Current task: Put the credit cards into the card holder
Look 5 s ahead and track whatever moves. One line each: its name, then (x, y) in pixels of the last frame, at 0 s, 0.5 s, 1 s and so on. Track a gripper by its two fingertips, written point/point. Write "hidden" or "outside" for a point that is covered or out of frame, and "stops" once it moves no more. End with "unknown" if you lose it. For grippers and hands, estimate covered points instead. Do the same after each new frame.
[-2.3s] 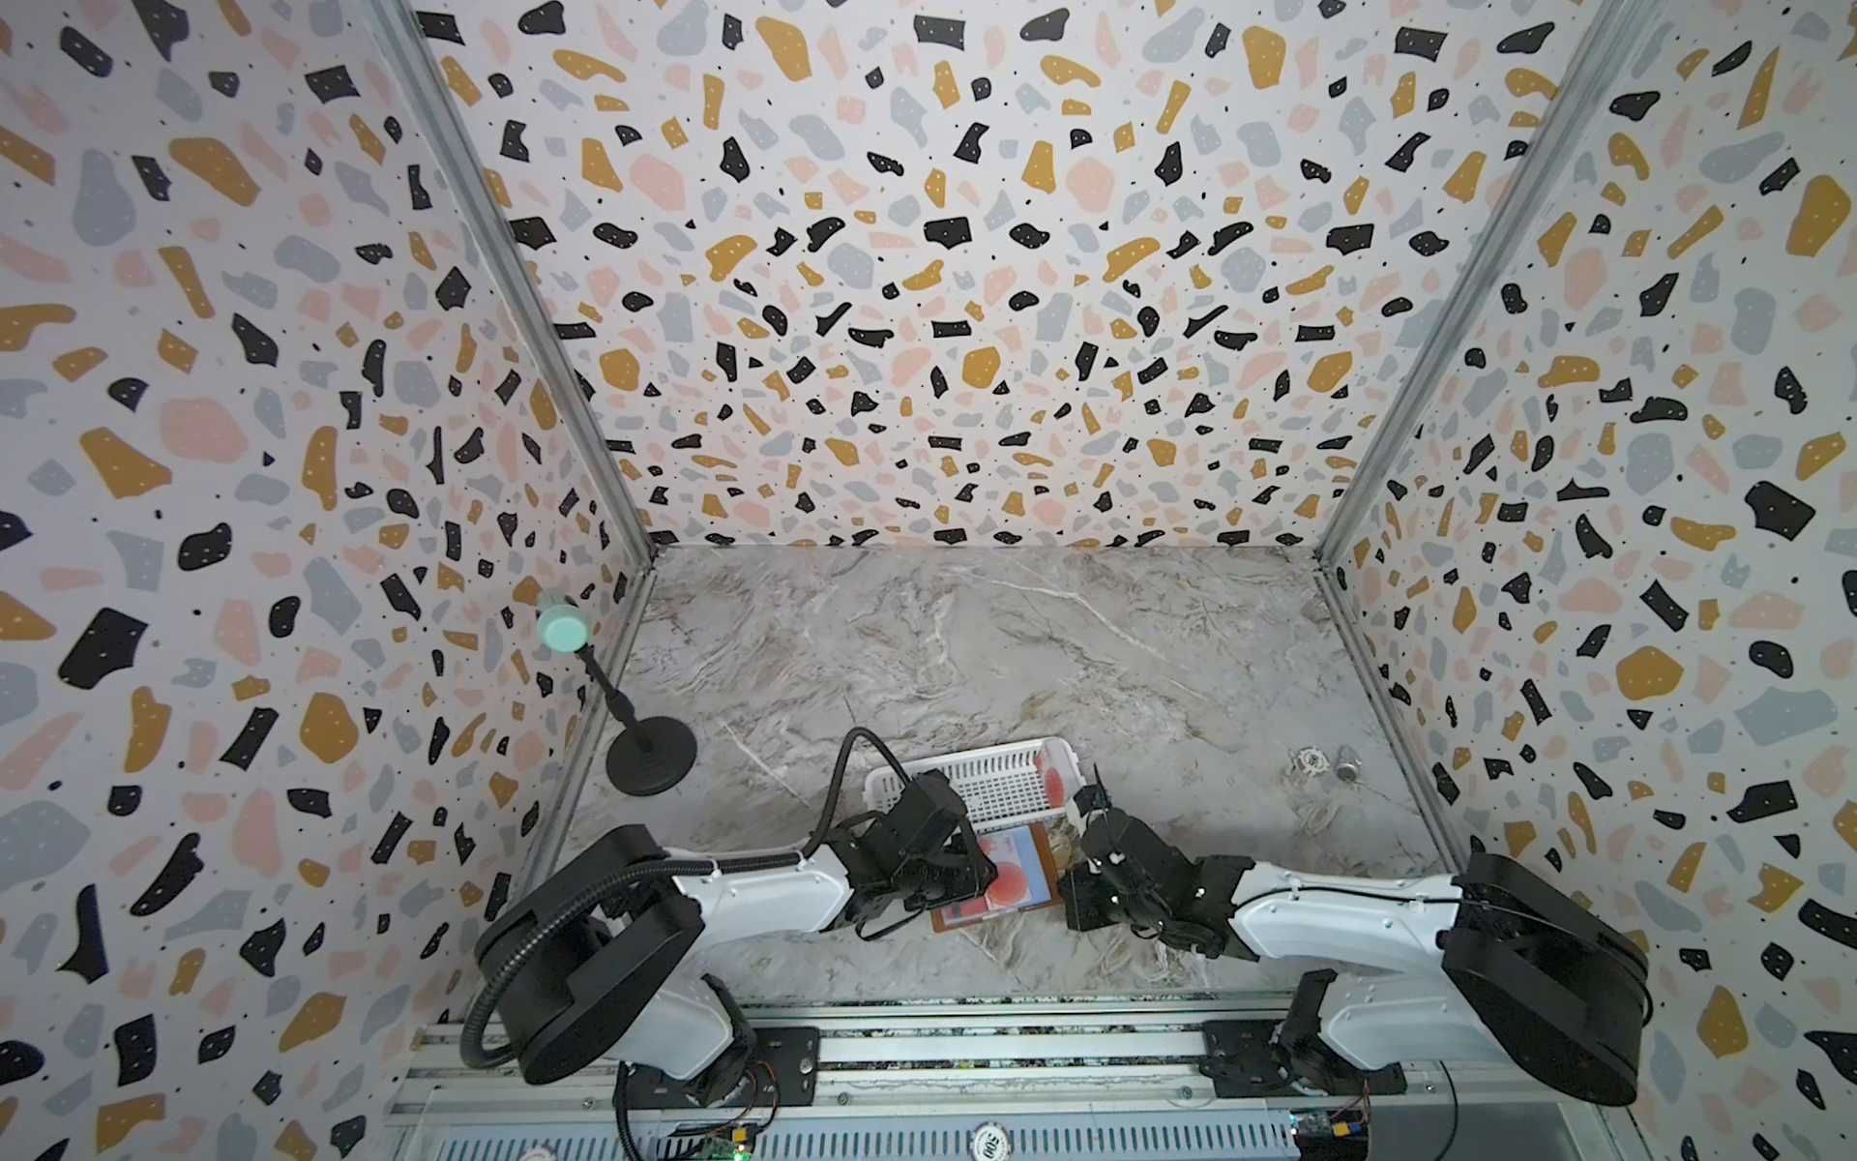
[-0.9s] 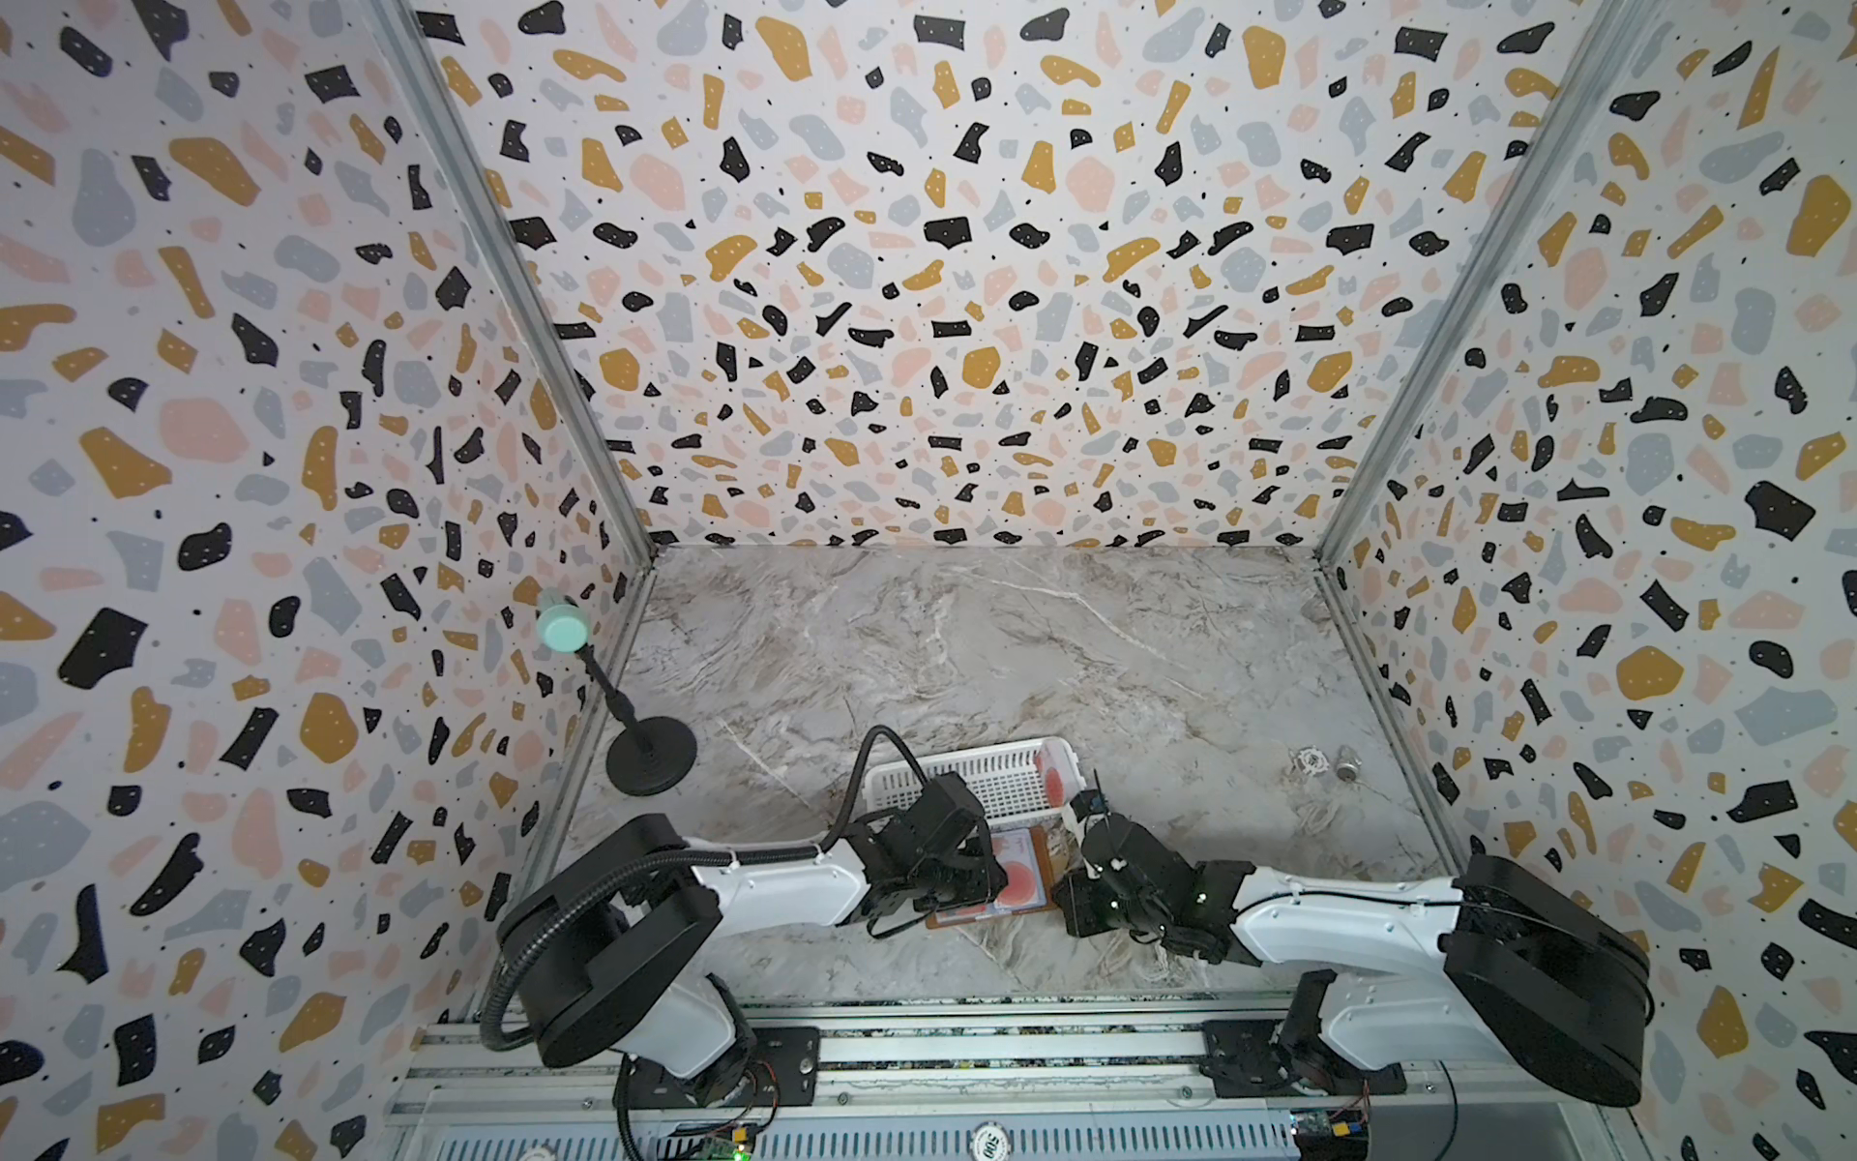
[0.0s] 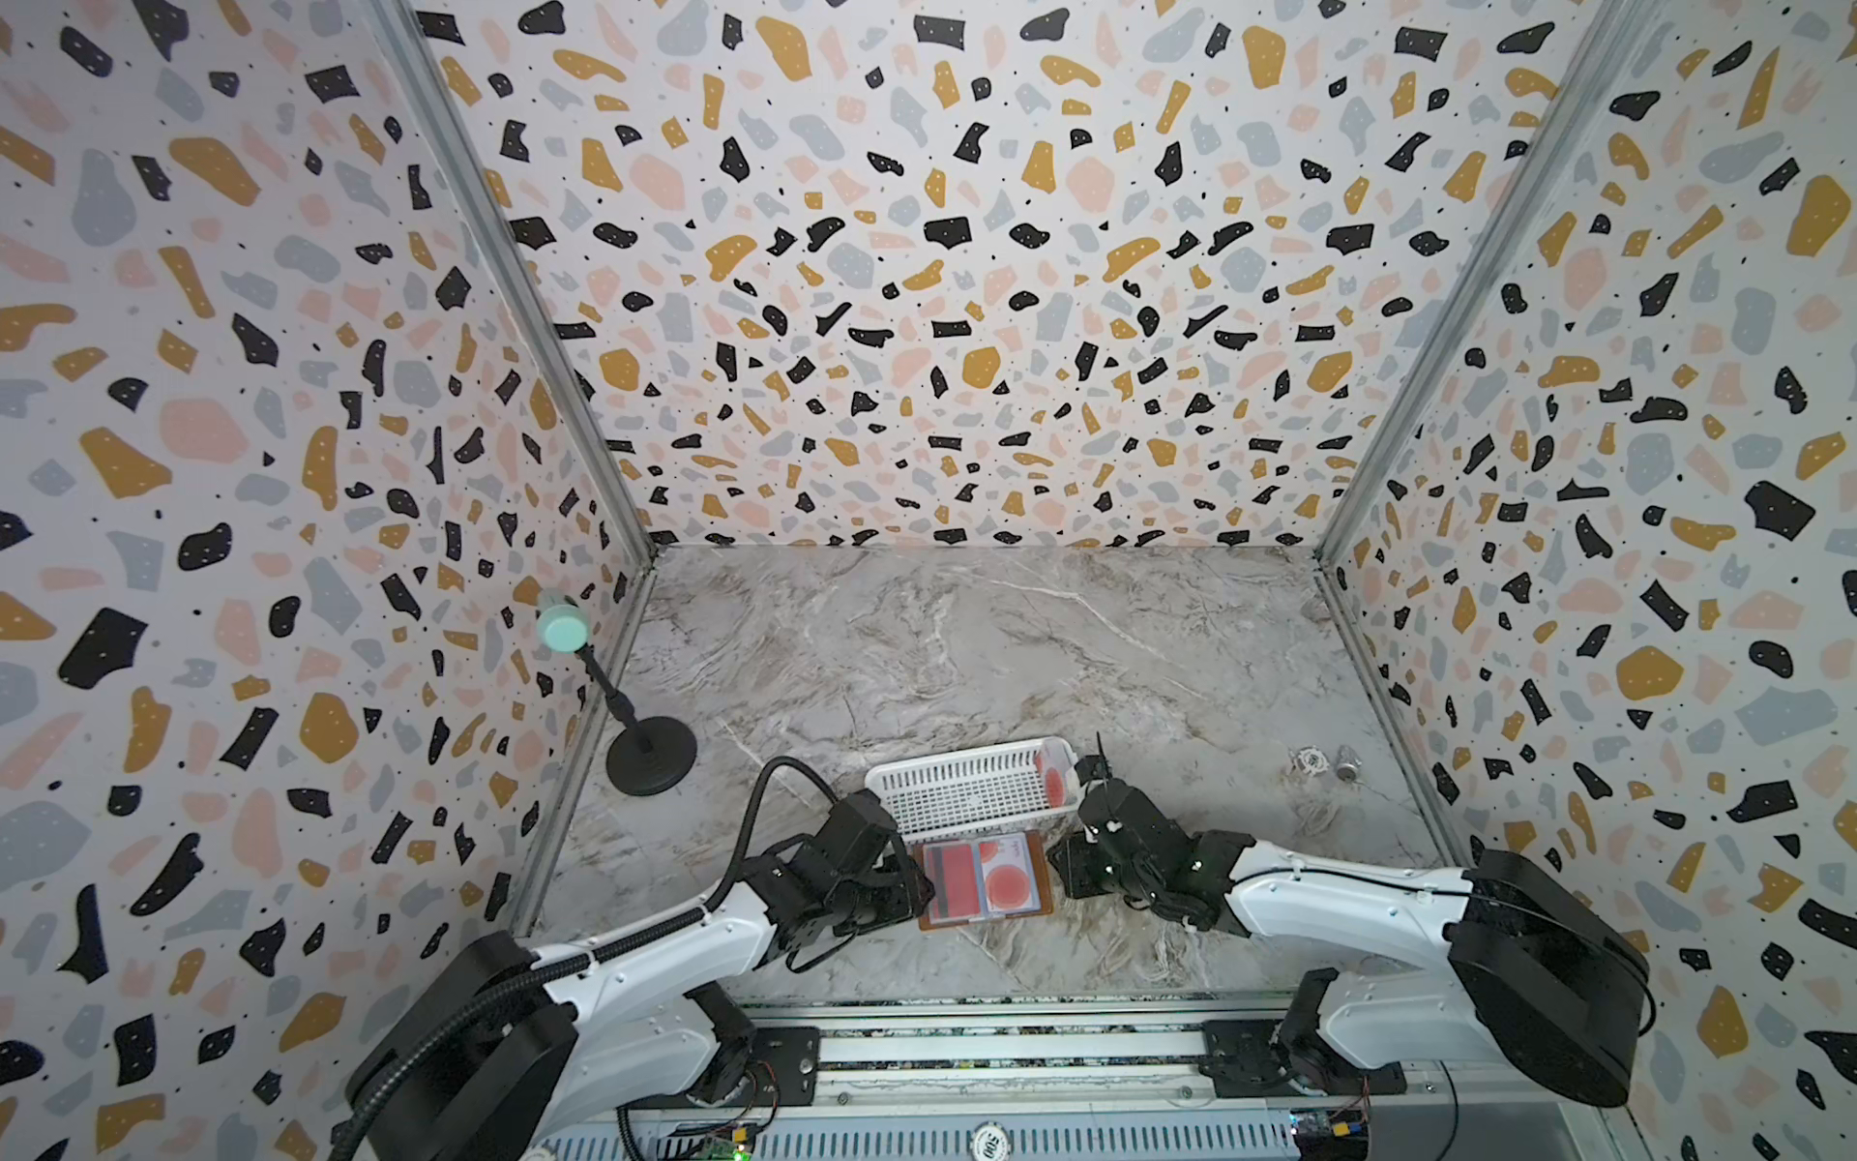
brown leather card holder: (984, 877) (985, 877) (989, 877) (1018, 879) (1036, 877) stops
robot's left gripper: (903, 901)/(932, 892) (916, 899)/(944, 890) (927, 890)/(953, 882) (968, 882)/(991, 877) (1023, 884)/(1048, 881) (1033, 891)/(1053, 888) (1028, 896)/(1040, 895) stops

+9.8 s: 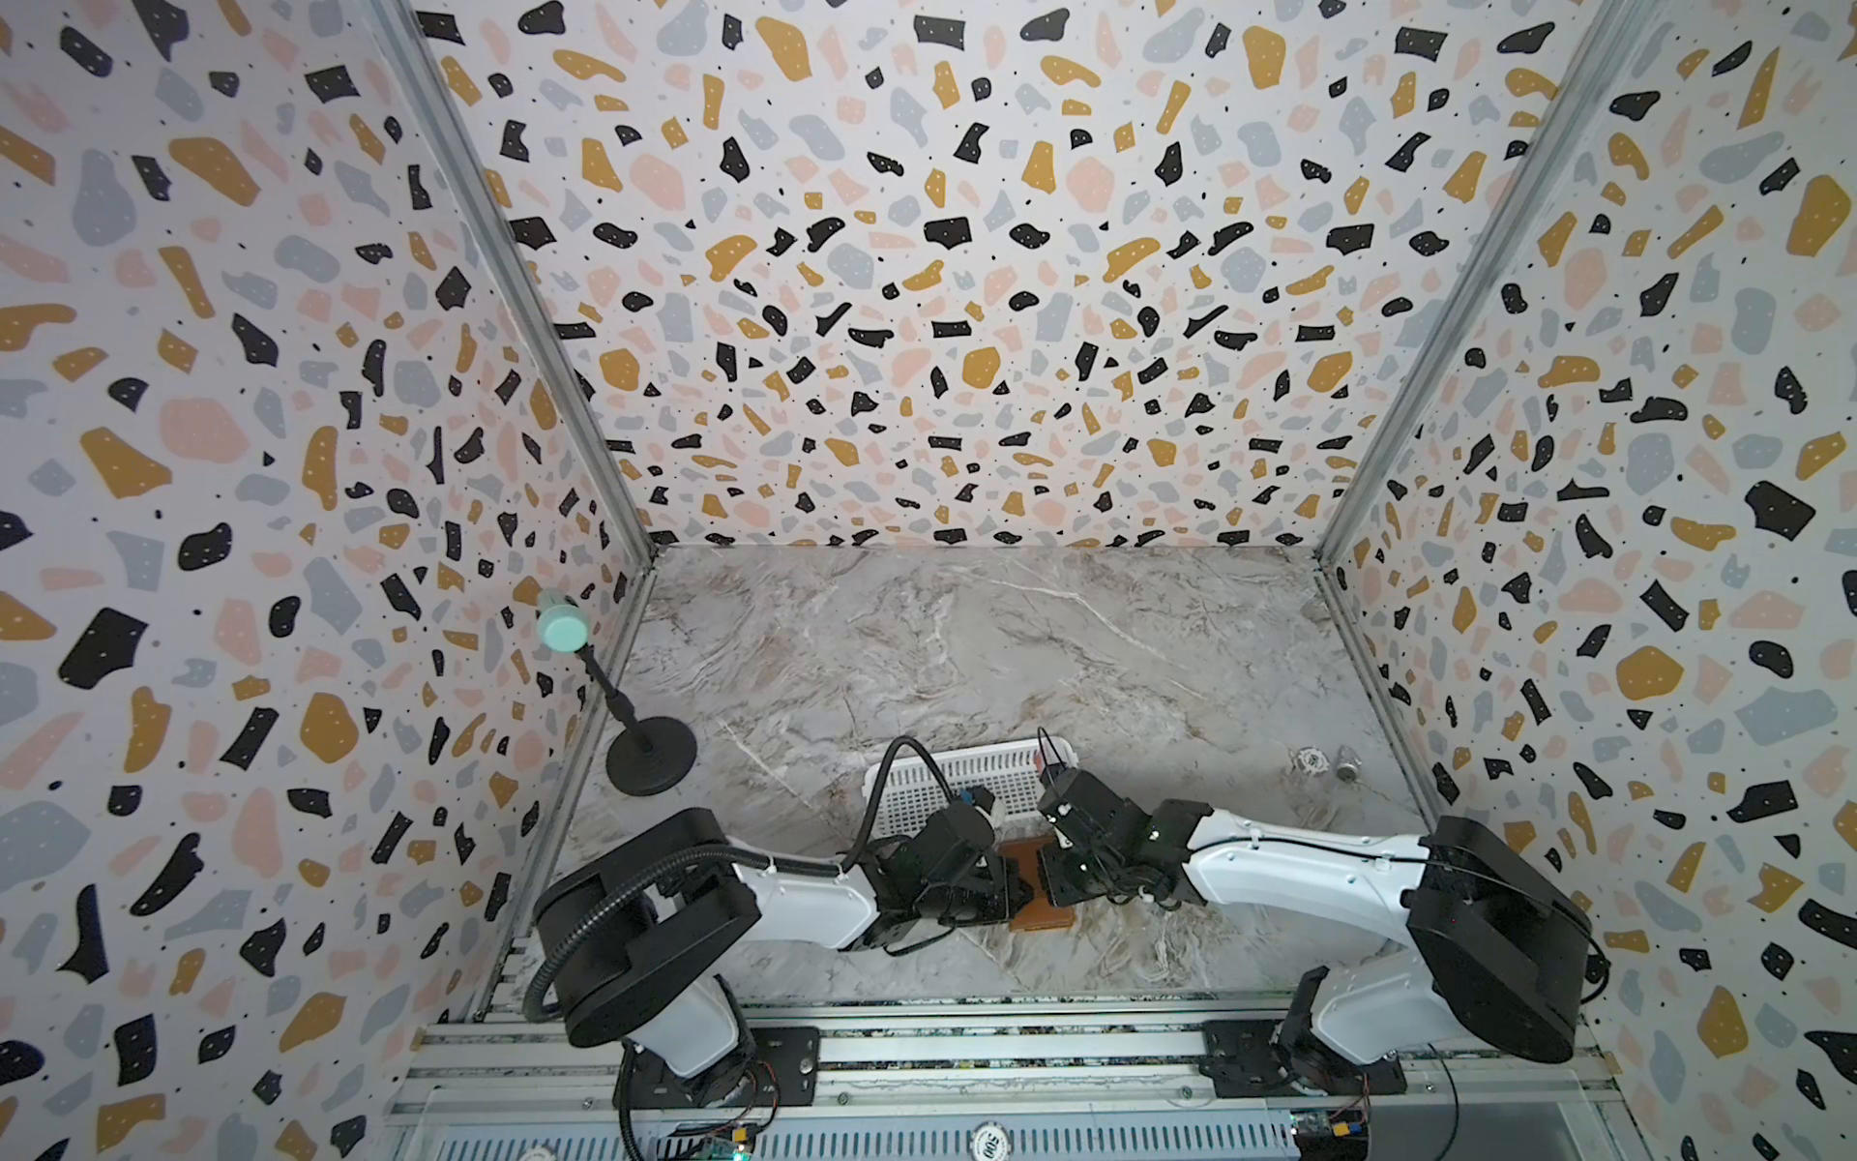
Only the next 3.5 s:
robot's left gripper: (1029, 897)/(1030, 897) (1029, 897)/(1031, 897) (1027, 897)/(1028, 897) (1024, 899)/(1025, 898) (981, 808)/(1019, 801) (783, 705)/(850, 682) (701, 732)/(778, 717) (692, 743)/(768, 727)
robot's right gripper: (1039, 870)/(1045, 869) (1035, 867)/(1041, 866) (1031, 865)/(1036, 864) (1028, 858)/(1037, 856) (1070, 744)/(1127, 738) (1181, 671)/(1252, 680) (1213, 710)/(1285, 717) (1211, 719)/(1281, 722)

